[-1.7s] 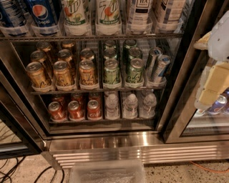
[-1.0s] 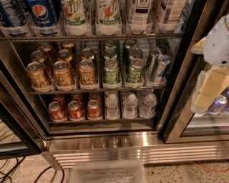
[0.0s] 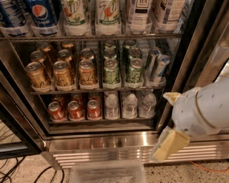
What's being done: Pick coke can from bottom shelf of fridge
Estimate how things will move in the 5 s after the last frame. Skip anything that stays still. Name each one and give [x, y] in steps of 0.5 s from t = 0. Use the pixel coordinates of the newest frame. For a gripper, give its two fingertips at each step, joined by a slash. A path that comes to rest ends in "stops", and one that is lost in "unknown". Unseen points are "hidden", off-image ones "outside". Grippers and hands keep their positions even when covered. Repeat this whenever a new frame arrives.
robot gripper: [164, 95]/[152, 159] [160, 98]/[144, 159] [154, 104]/[131, 162] [147, 112]/[117, 166] [141, 115]/[108, 168] [135, 117]/[102, 169] [130, 118]/[95, 169] [125, 125]/[89, 176] [116, 135]/[81, 182] [108, 132]/[74, 177] [100, 130]/[68, 172]

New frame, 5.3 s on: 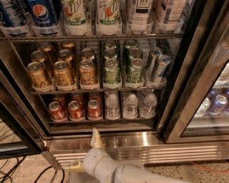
robot gripper: [95, 129]/[64, 168] [98, 128]/[64, 167] [96, 127]/[62, 164] [96, 125]/[62, 161] [99, 123]/[65, 157] [101, 121]/[67, 153] [102, 119]/[69, 150] [96, 117]/[64, 149] [93, 116]/[64, 147] [92, 116]/[65, 144] [90, 117]/[66, 140]

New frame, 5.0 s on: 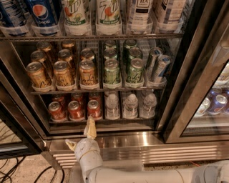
robot gripper: [90, 117]/[66, 140] [86, 120]/[76, 128] [87, 119]/[83, 120] [100, 115]/[80, 122] [105, 115]/[81, 121] [105, 114]/[83, 119] [106, 114]/[83, 119] [104, 113]/[82, 119] [104, 112]/[82, 117] [104, 111]/[83, 116] [105, 110]/[84, 114]

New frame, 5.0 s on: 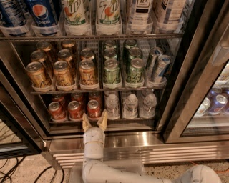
red coke can: [94, 109] [94, 109] [94, 109] [94, 109] [95, 108] [95, 108] [94, 109] [91, 113] [89, 118] [84, 123] [82, 128]
red coke can: [95, 99] [95, 99] [95, 99] [95, 99] [95, 99] [95, 99] [95, 100] [95, 103] [94, 106] [94, 109] [94, 109]
robot gripper: [105, 110]/[84, 114] [105, 109]/[85, 113] [106, 108]/[86, 111] [106, 106]/[86, 109] [104, 104]/[87, 107] [103, 104]/[86, 107] [102, 105]/[86, 109] [98, 107]/[83, 115] [95, 110]/[80, 120] [89, 114]/[75, 127] [86, 118]/[73, 134]

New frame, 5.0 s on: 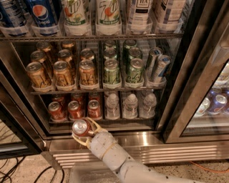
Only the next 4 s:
red coke can: [82, 128] [92, 130] [102, 128] [112, 125] [112, 124] [103, 125] [93, 124] [90, 123] [87, 122]
robot gripper: [86, 118]/[73, 134] [96, 119]/[83, 137] [107, 118]/[93, 135] [116, 115]/[102, 131] [116, 114]/[102, 131] [105, 113]/[92, 132] [93, 111]/[82, 132] [90, 109]/[79, 132] [87, 107]/[77, 132]

